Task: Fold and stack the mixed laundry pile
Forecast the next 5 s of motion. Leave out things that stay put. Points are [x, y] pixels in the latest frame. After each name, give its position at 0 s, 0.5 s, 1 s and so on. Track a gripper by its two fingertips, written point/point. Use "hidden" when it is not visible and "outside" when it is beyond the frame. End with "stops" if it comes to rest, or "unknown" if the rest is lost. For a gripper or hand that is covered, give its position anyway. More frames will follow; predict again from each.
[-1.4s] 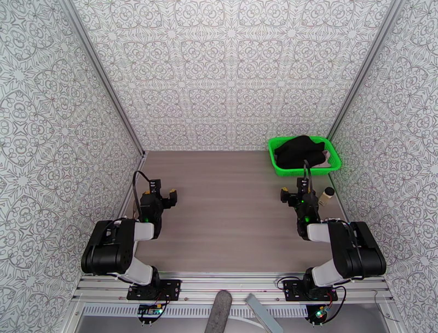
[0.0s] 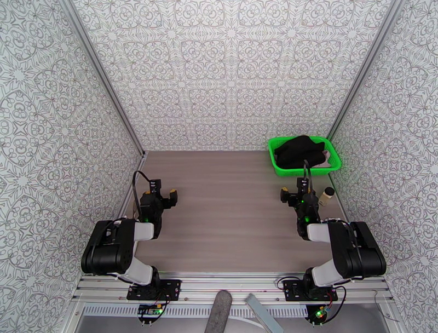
black garment: [299, 152] [299, 152] [299, 152] [299, 152] [299, 153] [296, 147] [279, 158] [258, 174] [237, 190] stops
left gripper: [146, 192]/[173, 190] [150, 182]/[177, 180] [153, 172]/[181, 170] [163, 177]/[190, 177] [168, 180]/[194, 180] [171, 181]/[197, 182] [166, 181]/[193, 181] [161, 180]/[188, 180] [155, 180]/[183, 180] [190, 183]/[211, 187] [206, 180]/[221, 189]
right gripper: [311, 190]/[285, 188] [313, 169]/[287, 168] [315, 149]/[290, 148] [305, 149]/[284, 149] [296, 153]/[287, 153] [296, 141]/[292, 141] [282, 153]/[278, 153] [264, 172]/[259, 172] [245, 190]/[241, 190] [258, 200]/[244, 202] [264, 204]/[248, 207]

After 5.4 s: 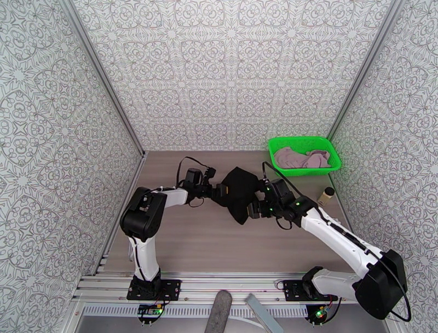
black garment: [237, 193] [239, 193] [228, 195] [220, 195] [224, 189] [222, 187] [213, 186] [210, 186] [211, 186] [208, 186] [212, 168]
left gripper: [216, 184]/[227, 191] [219, 187]/[222, 190] [213, 176]/[215, 179] [209, 166]/[212, 169] [217, 160]/[220, 164] [212, 156]/[215, 160] [205, 154]/[210, 159] [205, 154]/[209, 159] [206, 156]/[210, 160] [192, 156]/[196, 160] [183, 137]/[187, 141]
right gripper: [265, 206]/[249, 209] [265, 206]/[248, 209] [253, 201]/[238, 208] [240, 203]/[226, 213] [224, 221]/[210, 234] [221, 208]/[209, 219] [229, 201]/[216, 209] [233, 201]/[220, 207] [226, 199]/[220, 202] [235, 184]/[231, 186] [232, 143]/[228, 144]

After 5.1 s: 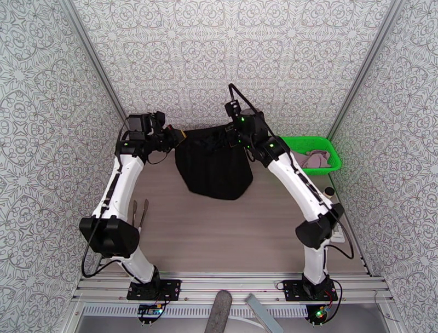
black garment: [213, 163] [211, 184] [209, 206] [209, 206] [209, 206] [210, 207] [211, 207] [218, 199] [218, 203] stops
left gripper: [182, 132]/[185, 136] [195, 188]/[198, 194] [188, 203]/[192, 209] [175, 203]/[192, 209] [168, 219]/[183, 216] [178, 226]/[189, 224] [188, 234]/[194, 232] [215, 214]/[218, 217] [199, 195]/[217, 203] [172, 195]/[188, 198] [171, 197]/[185, 200]
right gripper: [231, 134]/[227, 135] [240, 195]/[235, 197] [237, 224]/[231, 227] [243, 199]/[227, 203] [240, 214]/[225, 216] [242, 214]/[227, 216] [244, 214]/[228, 217] [256, 220]/[241, 223] [257, 221]/[243, 223] [242, 227]/[229, 227] [234, 222]/[229, 221]

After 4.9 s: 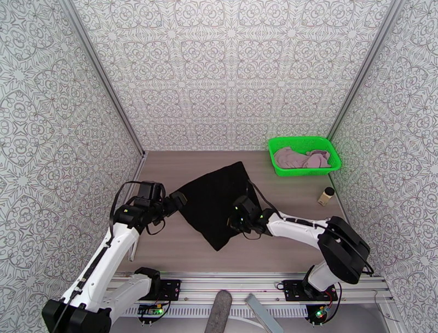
black garment: [218, 203] [220, 202] [220, 201] [220, 203] [220, 205] [219, 205] [214, 201] [212, 202] [212, 208] [209, 208] [208, 202]
left gripper: [171, 196]/[185, 199] [170, 201]/[184, 203] [171, 206]/[188, 200] [174, 203]/[192, 188] [189, 190]/[207, 178] [198, 178]/[212, 172] [194, 166]/[201, 167] [189, 175]/[193, 176] [182, 202]/[191, 200] [179, 190]/[194, 188] [186, 192]/[203, 194]
right gripper: [233, 223]/[229, 223] [237, 216]/[233, 215] [235, 209]/[232, 208] [240, 213]/[236, 212] [247, 224]/[243, 223] [248, 227]/[244, 227] [245, 224]/[241, 223] [240, 222]/[236, 222] [235, 224]/[230, 223] [236, 224]/[231, 223] [225, 196]/[222, 195]

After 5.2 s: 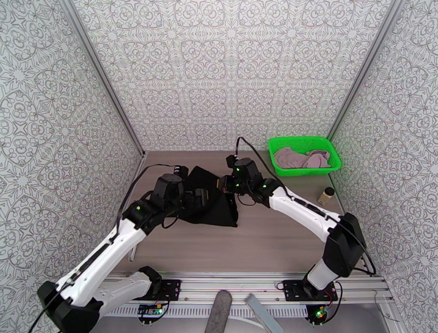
black garment: [208, 200] [209, 201] [209, 204] [209, 206] [209, 206] [210, 204] [214, 193] [218, 189] [220, 193] stops
left gripper: [189, 193]/[207, 196] [201, 199]/[218, 203] [203, 200]/[218, 204] [198, 198]/[216, 202] [192, 197]/[210, 200] [188, 199]/[205, 202] [182, 210]/[198, 211] [182, 214]/[197, 213] [190, 212]/[205, 210] [197, 217]/[209, 216] [195, 208]/[199, 210]
right gripper: [221, 184]/[218, 184] [219, 186]/[215, 185] [231, 199]/[222, 200] [241, 232]/[227, 235] [233, 244]/[220, 245] [230, 237]/[220, 237] [234, 198]/[228, 198] [238, 177]/[234, 176] [241, 180]/[238, 179] [243, 181]/[240, 180] [247, 180]/[243, 179]

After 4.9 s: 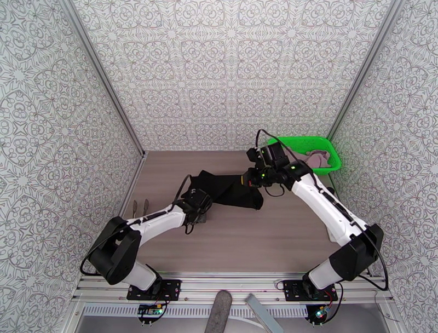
left gripper: [200, 217]/[204, 219] [174, 173]/[179, 175] [172, 164]/[177, 166] [187, 179]/[193, 178] [190, 179]/[201, 177] [186, 170]/[203, 167] [181, 176]/[200, 171] [177, 187]/[195, 179] [172, 197]/[190, 187] [182, 186]/[195, 182] [190, 177]/[199, 177]
right gripper: [246, 180]/[242, 180] [254, 178]/[250, 177] [255, 160]/[251, 159] [258, 175]/[249, 172] [257, 185]/[247, 181] [253, 192]/[245, 187] [251, 190]/[243, 185] [249, 185]/[241, 181] [247, 181]/[239, 177] stops

